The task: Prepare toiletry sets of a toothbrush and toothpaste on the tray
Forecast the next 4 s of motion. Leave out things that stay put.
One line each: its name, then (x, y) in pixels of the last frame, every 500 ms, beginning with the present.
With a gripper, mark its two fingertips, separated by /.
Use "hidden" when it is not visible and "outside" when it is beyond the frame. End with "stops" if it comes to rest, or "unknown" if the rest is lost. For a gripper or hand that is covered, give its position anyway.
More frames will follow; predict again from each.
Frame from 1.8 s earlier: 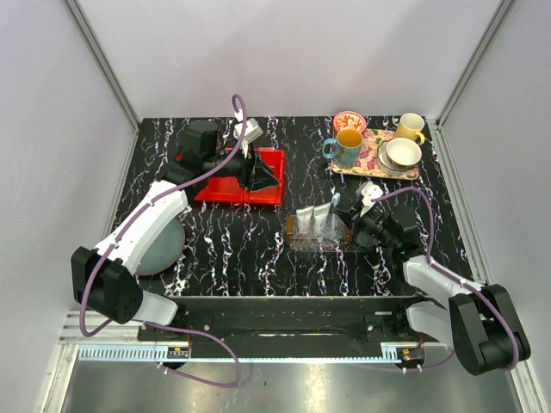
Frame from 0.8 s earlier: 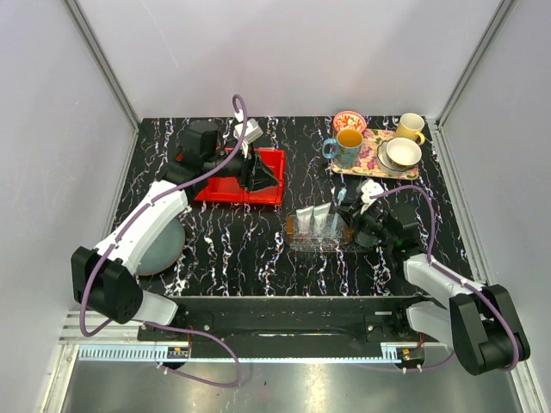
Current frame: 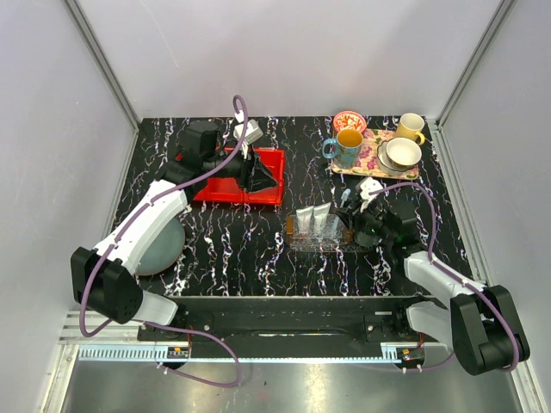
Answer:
robot's left gripper: (272, 174)/(277, 182) (272, 174)/(277, 182) (272, 174)/(277, 182) (271, 175)/(276, 183) (271, 175)/(276, 184) (271, 176)/(276, 184) (267, 176)/(272, 185) (247, 161)/(257, 170) (195, 146)/(222, 153)
robot's right gripper: (334, 210)/(341, 203) (336, 211)/(343, 204) (337, 212)/(347, 205) (338, 214)/(347, 205) (338, 216)/(348, 206) (341, 218)/(351, 208) (352, 214)/(363, 204) (391, 156)/(430, 149) (398, 146)/(439, 142)

